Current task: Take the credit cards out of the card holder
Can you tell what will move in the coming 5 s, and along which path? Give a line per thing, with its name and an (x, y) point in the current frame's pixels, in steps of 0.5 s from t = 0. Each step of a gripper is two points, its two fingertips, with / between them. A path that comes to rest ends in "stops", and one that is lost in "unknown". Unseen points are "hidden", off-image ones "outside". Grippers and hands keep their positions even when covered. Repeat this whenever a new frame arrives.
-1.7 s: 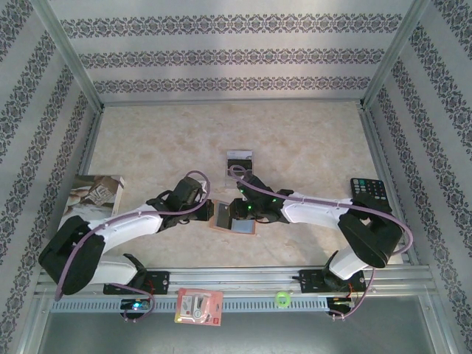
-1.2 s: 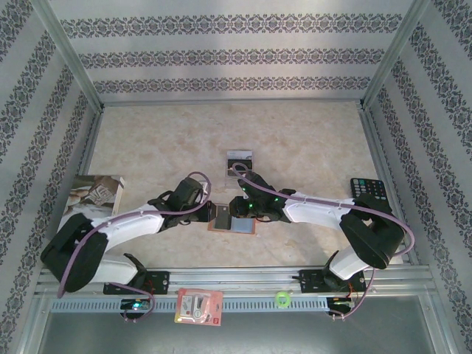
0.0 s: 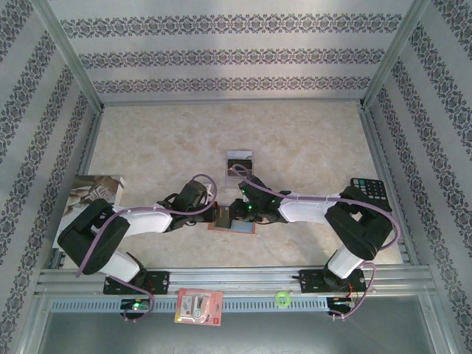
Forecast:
black credit card: (223, 218) (223, 218) (229, 217) (237, 209) (240, 195) (240, 181) (240, 166) (240, 167) (240, 167) hidden hidden
robot's left gripper: (217, 205)/(217, 205) (216, 205)/(216, 205) (214, 207)/(215, 207) (213, 207)/(216, 207) (211, 193)/(225, 192) (191, 191)/(213, 188) (181, 195)/(203, 189) (178, 195)/(200, 189) (179, 198)/(200, 191) (181, 198)/(202, 191) (177, 201)/(197, 193)
robot's right gripper: (228, 213)/(232, 214) (226, 214)/(230, 215) (232, 214)/(232, 214) (241, 209)/(241, 209) (248, 174)/(248, 174) (242, 158)/(243, 158) (237, 158)/(237, 158) (236, 161)/(236, 160) (234, 153)/(236, 146) (212, 161)/(218, 153) (226, 199)/(234, 194)

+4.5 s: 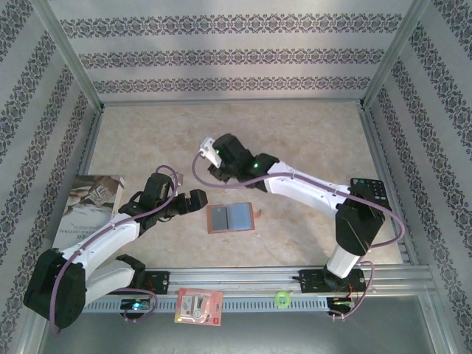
robot's left gripper: (181, 198)/(202, 191) (176, 201)/(196, 193) (169, 205)/(190, 196) (167, 209)/(188, 200) (186, 209)/(195, 206) (210, 207)/(210, 207) (213, 208)/(213, 208) (214, 208)/(215, 208) (239, 210)/(242, 210) (241, 216)/(247, 216) (211, 201)/(217, 201)
robot's right gripper: (212, 162)/(218, 154) (226, 200)/(233, 194) (212, 224)/(219, 217) (211, 222)/(214, 218) (215, 218)/(215, 218) (219, 212)/(219, 212) (220, 213)/(220, 213) (233, 210)/(243, 209) (248, 202)/(258, 202) (254, 202)/(264, 202) (228, 212)/(231, 211)

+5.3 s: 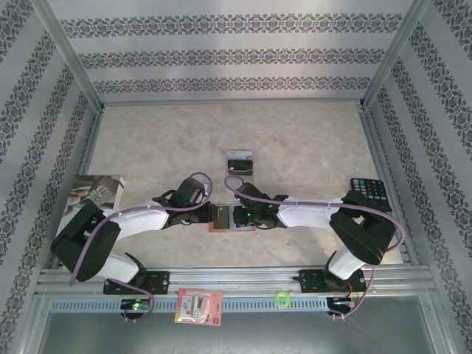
black credit card: (221, 218) (223, 218) (223, 218) (223, 218) (223, 218) (227, 217) (234, 216) (237, 215) (236, 212) (238, 190) (242, 170)
robot's left gripper: (209, 207)/(215, 206) (211, 201)/(214, 201) (212, 205)/(212, 205) (212, 206)/(212, 206) (212, 206)/(213, 206) (213, 206)/(213, 206) (213, 206)/(214, 206) (214, 205)/(215, 205) (215, 205)/(216, 205) (211, 203)/(220, 202) (192, 191)/(215, 189)
robot's right gripper: (234, 217)/(236, 217) (227, 211)/(231, 210) (223, 211)/(227, 211) (227, 212)/(231, 213) (226, 213)/(228, 214) (229, 213)/(230, 213) (240, 212)/(240, 212) (236, 209)/(237, 209) (235, 210)/(235, 210) (235, 186)/(235, 186) (234, 160)/(234, 160)

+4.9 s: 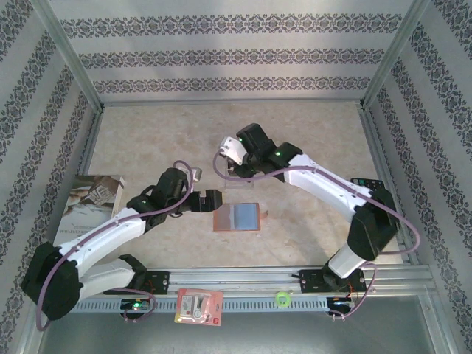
robot's left gripper: (196, 190)/(218, 189) (177, 196)/(201, 193) (173, 199)/(196, 193) (172, 202)/(196, 196) (173, 202)/(196, 196) (164, 189)/(188, 181) (131, 158)/(158, 151) (131, 169)/(157, 165) (131, 165)/(157, 161) stops
robot's right gripper: (235, 162)/(235, 162) (234, 152)/(234, 152) (235, 157)/(235, 157) (235, 160)/(235, 160) (231, 157)/(233, 149) (242, 142)/(260, 132) (274, 155)/(302, 156) (310, 150)/(339, 159) (322, 165)/(348, 172) (311, 158)/(337, 161) (312, 155)/(337, 159)

